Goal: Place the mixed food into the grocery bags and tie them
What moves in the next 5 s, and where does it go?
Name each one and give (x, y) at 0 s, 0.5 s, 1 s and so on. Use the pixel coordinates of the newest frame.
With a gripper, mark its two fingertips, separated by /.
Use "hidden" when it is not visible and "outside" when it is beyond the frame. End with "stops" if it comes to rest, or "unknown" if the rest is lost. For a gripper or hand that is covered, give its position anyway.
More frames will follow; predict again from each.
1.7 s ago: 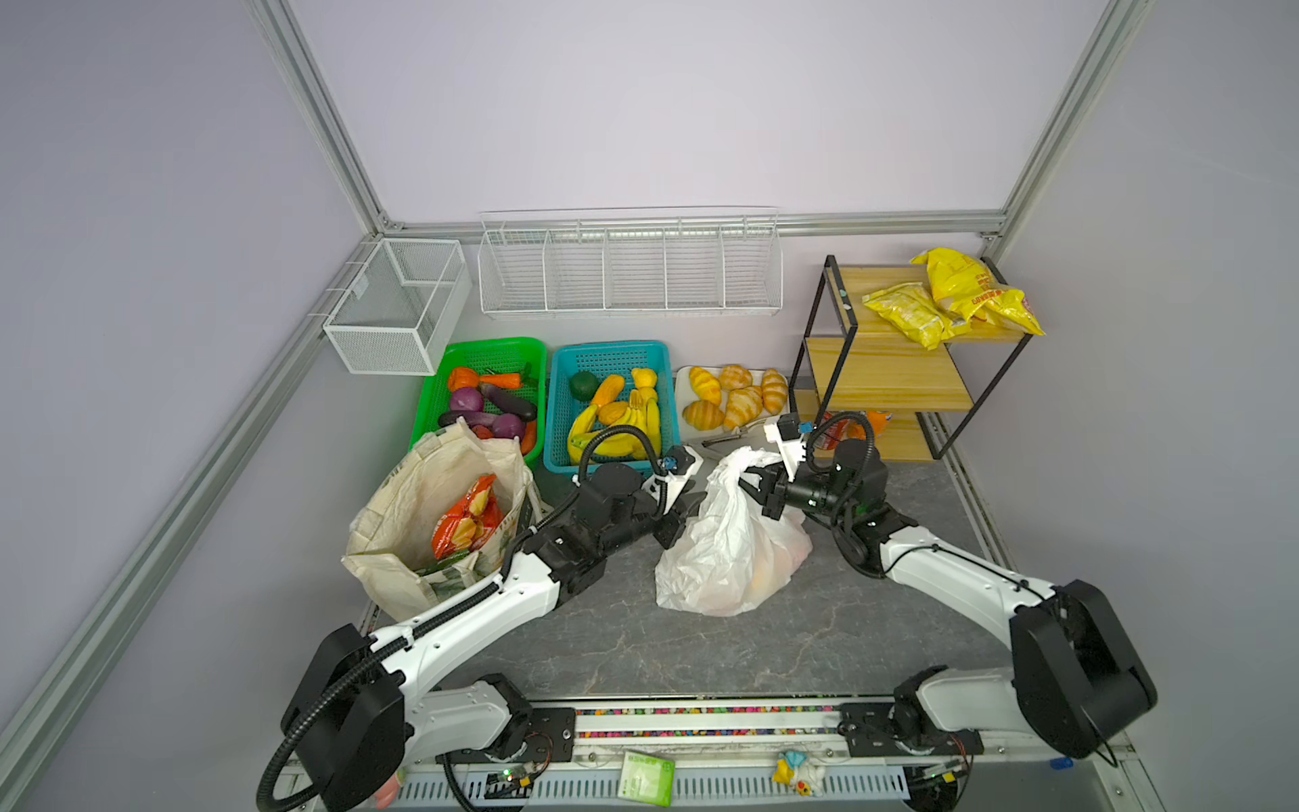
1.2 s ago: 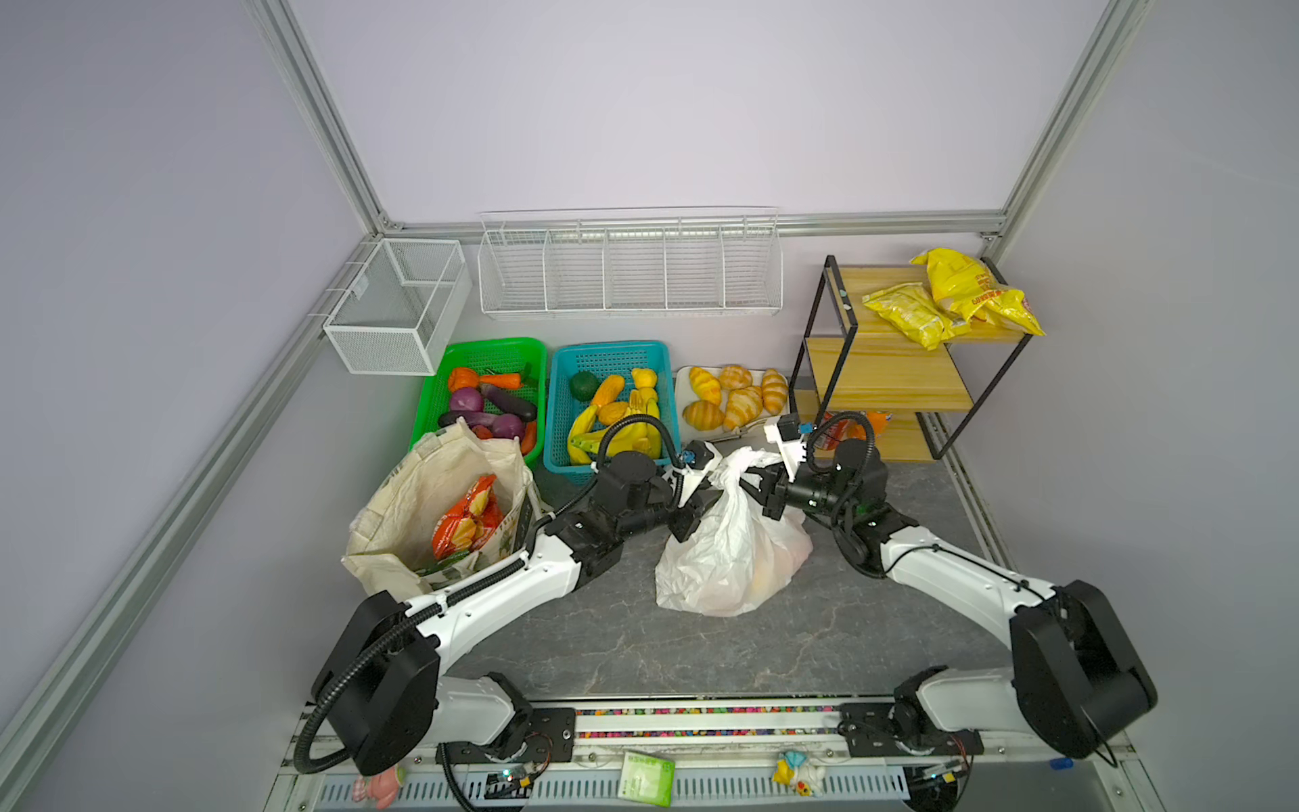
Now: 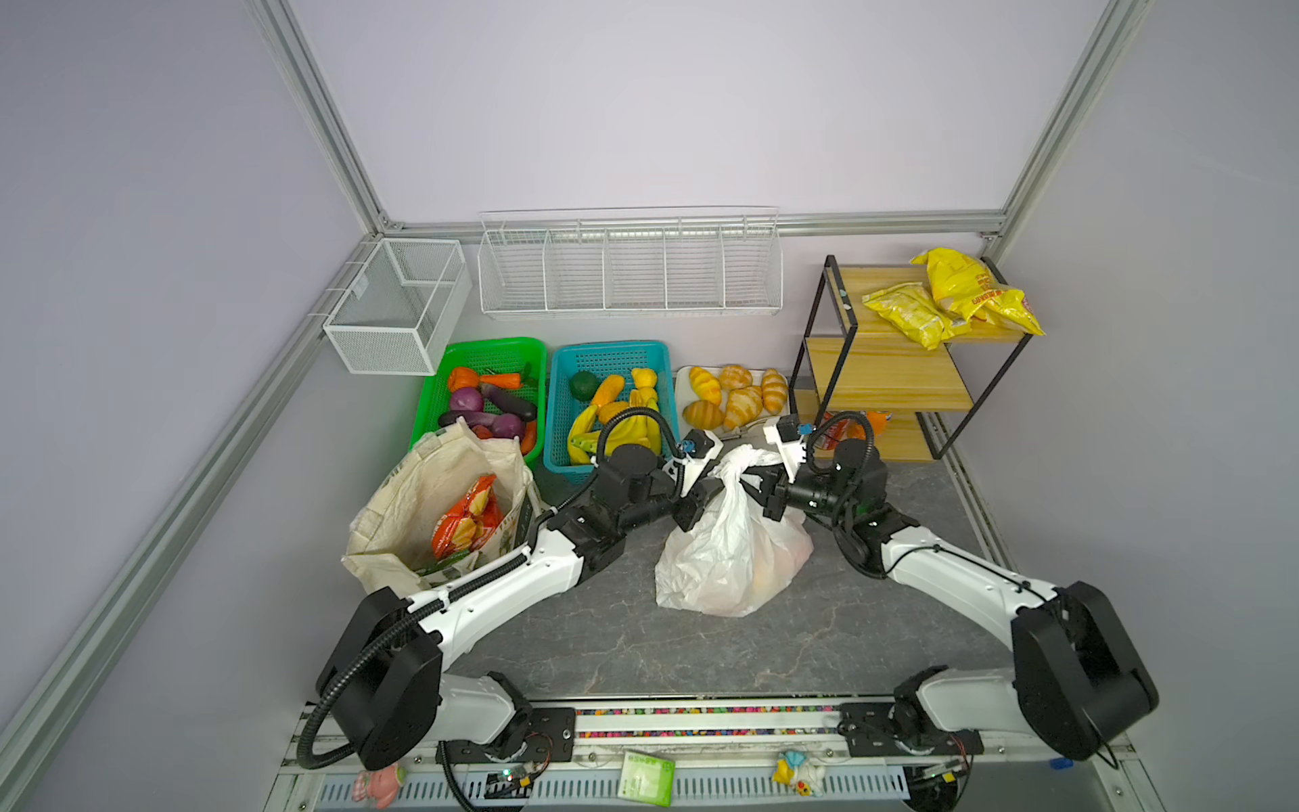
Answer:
left gripper: (718, 479)/(725, 485) (710, 476)/(716, 482) (707, 475)/(713, 481) (706, 475)/(712, 481) (706, 475)/(712, 481) (704, 475)/(710, 481) (700, 477)/(706, 484) (687, 486)/(693, 492) (655, 495)/(660, 501) (632, 500)/(636, 506) (615, 507)/(626, 514)
right gripper: (745, 469)/(739, 481) (738, 472)/(732, 481) (761, 465)/(746, 481) (773, 449)/(754, 465) (767, 445)/(756, 455) (775, 456)/(770, 462) (790, 462)/(785, 468) (798, 466)/(794, 472) (804, 475)/(800, 481) (808, 481)/(804, 487) (827, 510)/(822, 516)

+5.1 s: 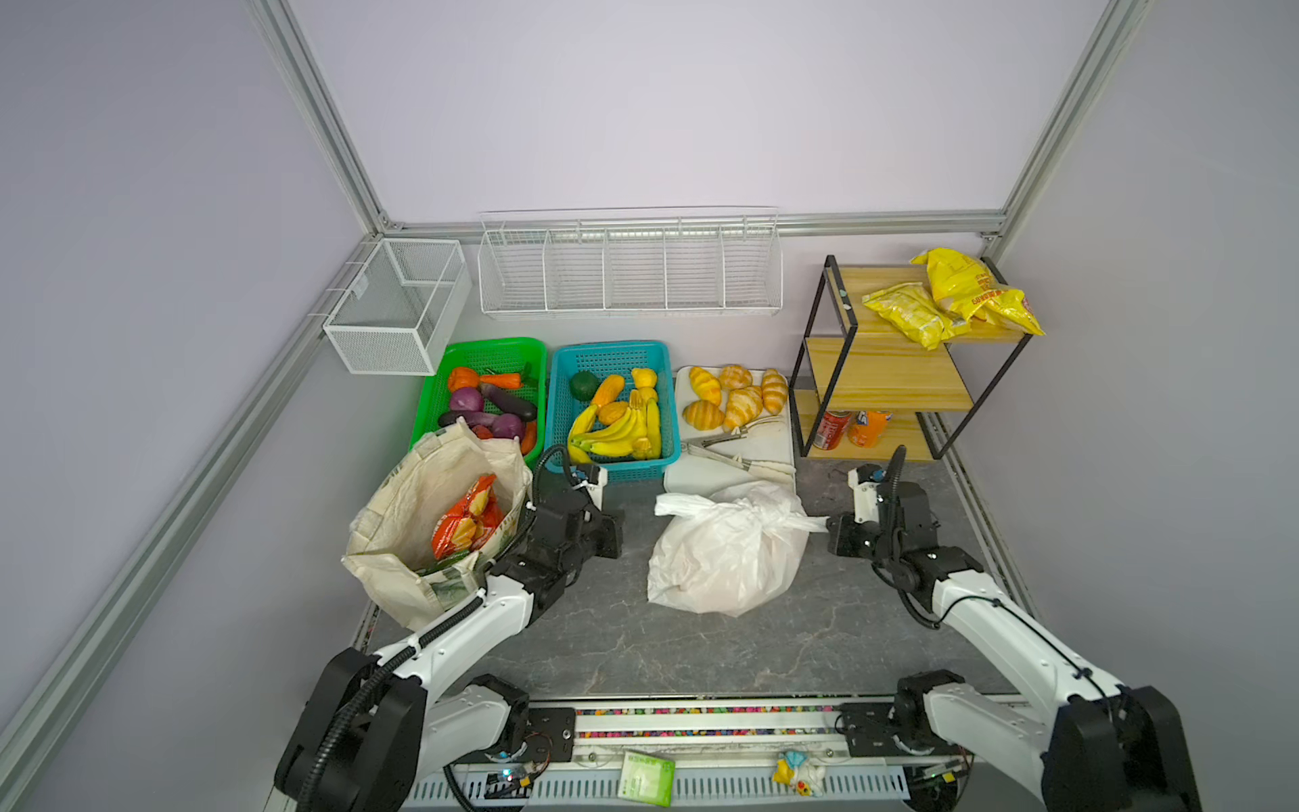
white plastic bag: (727, 550) (721, 552) (722, 554) (721, 557) (720, 559) (719, 561) (731, 537) (754, 498) (782, 462) (777, 419) (674, 425)
beige canvas tote bag: (440, 522) (440, 522) (440, 522) (440, 522) (441, 523) (444, 526) (477, 532) (541, 538) (622, 543) (657, 549) (656, 550)
red snack packet: (467, 518) (467, 518) (467, 518) (467, 518) hidden (469, 518) hidden hidden hidden (656, 534) (656, 534)
left gripper: (611, 510)/(623, 516) (607, 503)/(623, 512) (644, 475)/(666, 486) (596, 481)/(617, 488) (529, 489)/(550, 493) (534, 504)/(544, 506) (556, 514)/(562, 517) (604, 520)/(610, 524) (689, 505)/(695, 510) (704, 479)/(710, 486) (597, 499)/(603, 505)
right gripper: (832, 518)/(826, 524) (830, 507)/(812, 514) (804, 483)/(779, 491) (753, 501)/(732, 513) (732, 514)/(716, 530) (734, 524)/(723, 534) (754, 507)/(747, 514) (788, 475)/(781, 481) (825, 443)/(819, 449) (830, 398)/(826, 404) (734, 394)/(732, 400)

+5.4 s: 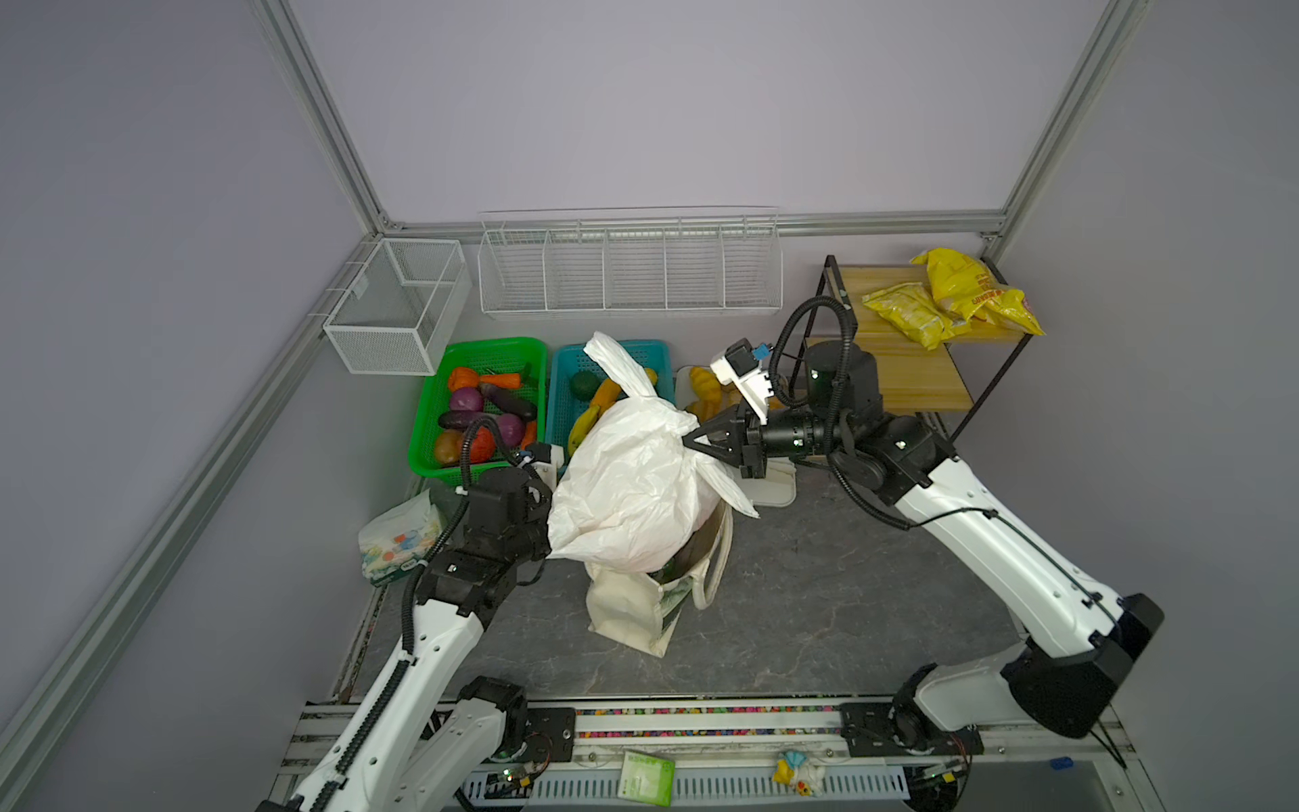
white plastic bag: (635, 479) (657, 489) (657, 511) stops
left gripper: (589, 505)/(595, 512) (594, 504)/(600, 510) (601, 495)/(604, 503) stops
right gripper: (684, 436)/(682, 443) (704, 452)/(701, 458) (690, 487)/(686, 493) (685, 491)/(681, 497) (671, 511)/(666, 517) (663, 528)/(659, 534) (660, 509)/(656, 515) (654, 501)/(650, 507) (662, 499)/(658, 505) (706, 506)/(702, 512) (717, 516)/(713, 522)

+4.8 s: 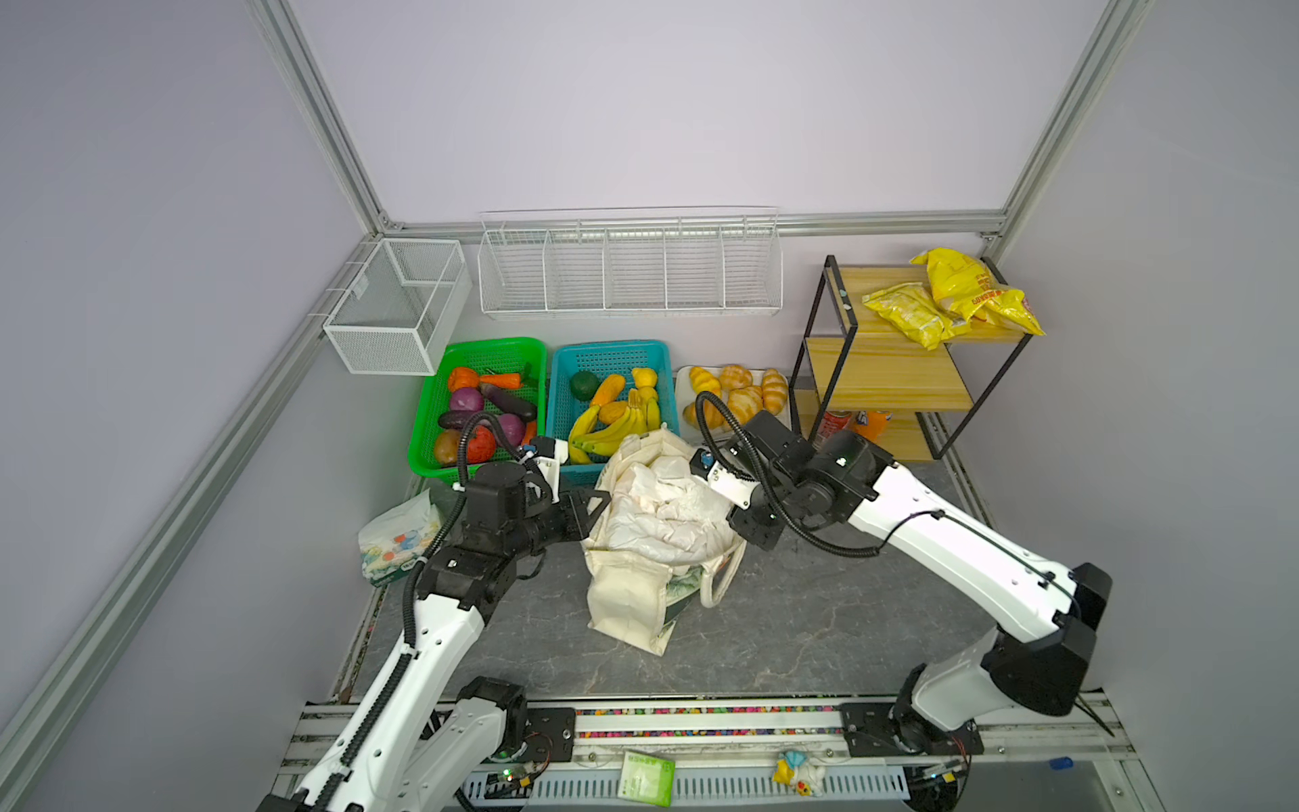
left gripper: (609, 491)/(611, 497) (611, 493)/(613, 499) (611, 493)/(613, 499) (611, 493)/(613, 499) (611, 492)/(613, 498) (611, 491)/(613, 497) (611, 491)/(613, 497) (611, 490)/(613, 496) (608, 487)/(613, 492) (577, 475)/(599, 477) (525, 477)/(558, 477)
right gripper: (731, 514)/(727, 520) (697, 518)/(693, 524) (685, 524)/(681, 530) (654, 502)/(650, 508) (646, 499)/(642, 505) (686, 514)/(682, 520) (711, 522)/(707, 528) (708, 517)/(704, 523) (719, 502)/(719, 514) (788, 469)/(801, 502) (831, 478)/(834, 507)

